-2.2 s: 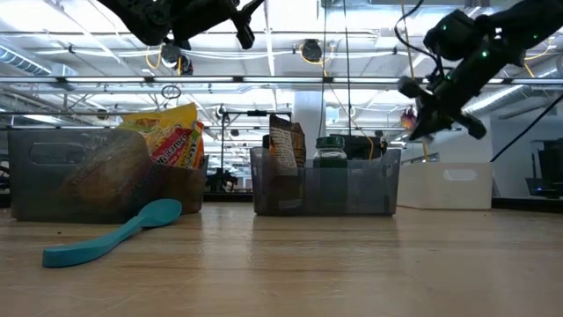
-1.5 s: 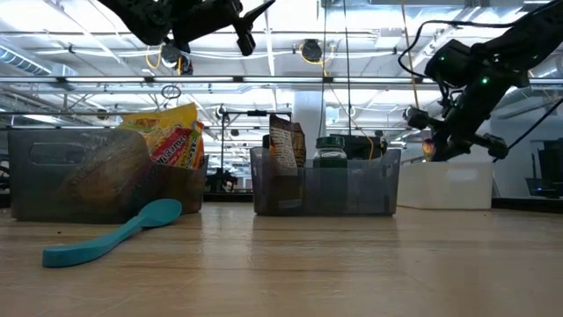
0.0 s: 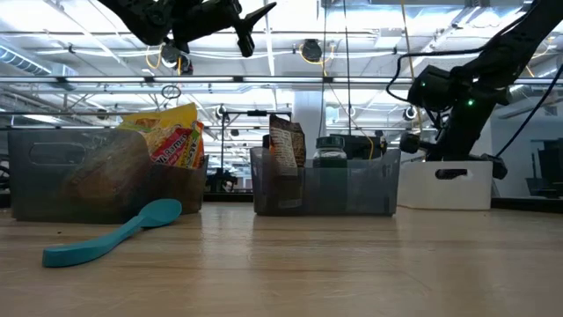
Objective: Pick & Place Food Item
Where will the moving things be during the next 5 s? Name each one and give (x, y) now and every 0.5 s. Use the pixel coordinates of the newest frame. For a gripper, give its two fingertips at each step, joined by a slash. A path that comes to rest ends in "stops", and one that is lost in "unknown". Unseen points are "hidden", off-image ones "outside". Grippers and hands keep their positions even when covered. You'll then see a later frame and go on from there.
robot's left gripper: (275, 2)/outside (275, 2)/outside (276, 2)/outside outside outside outside outside (229, 14)/outside outside (275, 28)/(280, 10) (269, 72)/(273, 52)
robot's right gripper: (434, 190)/(434, 190) (434, 196)/(434, 196) (431, 195)/(438, 197) (409, 166)/(418, 170) (374, 61)/(377, 70) (350, 39)/(351, 51) (324, 25)/(323, 39) outside outside outside/(303, 18) (302, 20)/(305, 47)

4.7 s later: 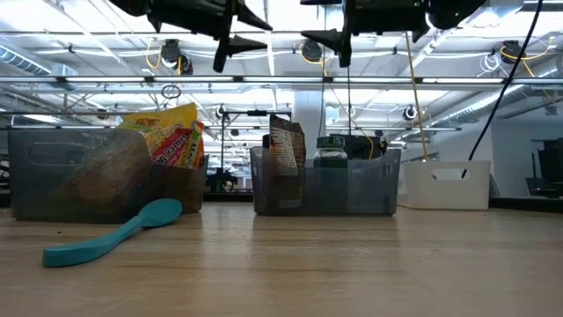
robot's left gripper: (268, 44)/(273, 28) (273, 88)/(278, 66) (262, 135)/(272, 113) (263, 157)/(274, 136) (259, 181)/(273, 163) (259, 191)/(275, 176) (263, 199)/(280, 184) (264, 198)/(280, 183) (270, 193)/(279, 185) (271, 192)/(277, 186) (274, 189)/(275, 188)
robot's right gripper: (301, 4)/(302, 33) (304, 28)/(307, 54) (304, 35)/(309, 61) (305, 43)/(310, 68) stops

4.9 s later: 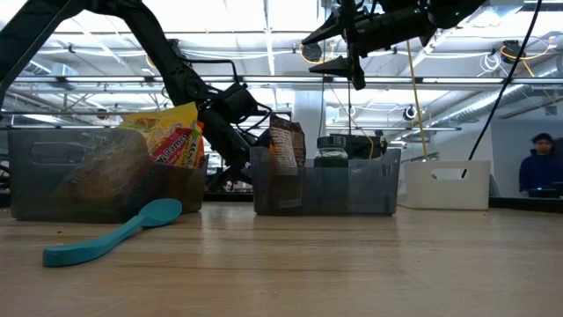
yellow and blue ramen packet: hidden hidden (268, 153) (273, 118) (282, 81) (290, 64) (290, 64) (290, 66) (289, 68) (289, 68) (291, 77)
robot's left gripper: (273, 190)/(274, 189) (286, 173)/(286, 173) (277, 139)/(277, 139) (269, 91)/(269, 91) (276, 33)/(276, 33) (284, 26)/(284, 26) (281, 27)/(281, 27) (281, 29)/(281, 29) (281, 29)/(281, 29) (283, 32)/(284, 30) (281, 42)/(283, 29)
robot's right gripper: (303, 45)/(310, 71) (304, 49)/(312, 74) (307, 53)/(314, 76) (309, 48)/(314, 72) (311, 34)/(313, 57) (303, 38)/(305, 62) (286, 24)/(287, 50) (288, 26)/(288, 46) (288, 35)/(288, 38) stops

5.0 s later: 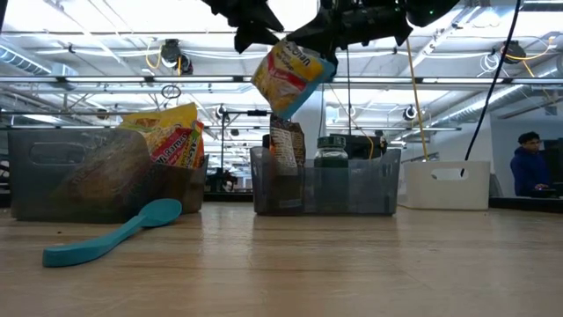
yellow and blue ramen packet: (291, 77) (304, 43) (301, 24) (296, 25) (299, 27) (300, 29) (302, 33) (306, 38) (280, 57) (213, 38) (212, 24)
robot's left gripper: (281, 42)/(283, 29) (276, 29)/(274, 10) (281, 16)/outside outside (289, 4)/outside (289, 18)/(287, 0) (289, 19)/(289, 15) (288, 20)/(288, 19) (273, 29)/(273, 29) (210, 6)/(210, 6) outside
robot's right gripper: (289, 38)/(289, 38) (301, 4)/(301, 4) outside outside outside outside outside outside outside/(294, 14) outside/(296, 20) (297, 2)/(296, 24)

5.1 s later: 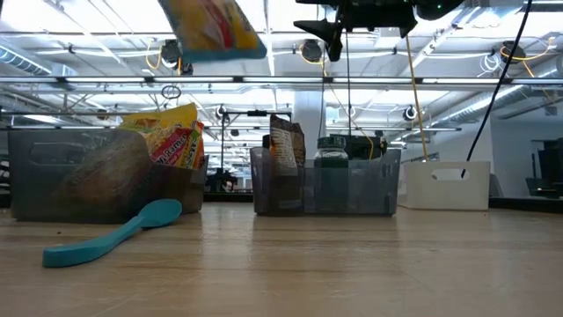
yellow and blue ramen packet: (212, 21) (176, 24) (121, 38) (96, 70) (90, 98) (93, 119) (79, 126) (81, 126) (88, 130) stops
robot's left gripper: outside outside outside (84, 28)/(84, 28) (89, 50)/(89, 50) (87, 65)/(87, 65) (63, 86)/(63, 86) (80, 86)/(80, 86) (104, 101)/(103, 101) (122, 110)/(110, 98) (152, 79)/(131, 50)
robot's right gripper: (297, 1)/(295, 23) outside/(292, 14) (290, 23)/(292, 43) (284, 20)/(289, 40) (284, 19)/(289, 40) (288, 31)/(295, 49) (288, 34)/(295, 52) (288, 42)/(296, 60) (288, 43)/(296, 61) stops

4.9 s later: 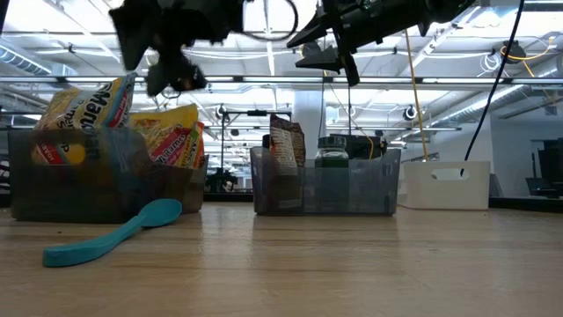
teal spoon: (115, 234) (115, 234) (115, 234) (115, 234) (115, 234) (115, 234) (115, 234) (115, 234) (124, 233) (131, 232) (131, 232)
robot's left gripper: (138, 95)/(117, 68) outside outside outside outside (142, 12)/outside (120, 108)/(150, 85) (128, 145)/(154, 133) (121, 213)/(151, 203) (123, 245)/(154, 237) (138, 245)/(154, 241)
robot's right gripper: (289, 47)/(297, 65) (294, 64)/(302, 83) (298, 28)/(302, 52) outside/(322, 22) outside outside/(336, 1) outside/(342, 15) outside/(346, 19) outside/(348, 23) stops

